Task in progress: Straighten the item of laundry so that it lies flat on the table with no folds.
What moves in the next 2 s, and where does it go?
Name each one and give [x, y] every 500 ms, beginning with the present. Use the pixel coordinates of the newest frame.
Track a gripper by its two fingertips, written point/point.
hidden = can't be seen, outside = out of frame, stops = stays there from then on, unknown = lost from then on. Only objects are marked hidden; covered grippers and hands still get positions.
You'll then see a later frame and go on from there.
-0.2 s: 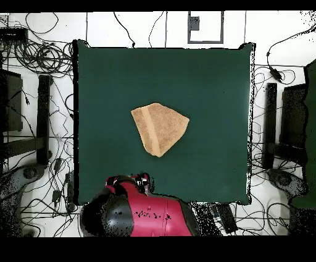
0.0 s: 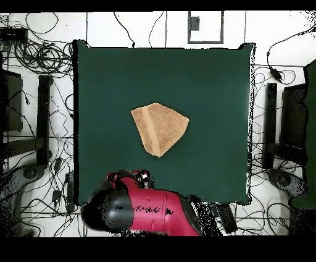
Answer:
gripper: [139, 147]/[150, 147] [144, 134]/[153, 134] [148, 129]/[157, 129] stops

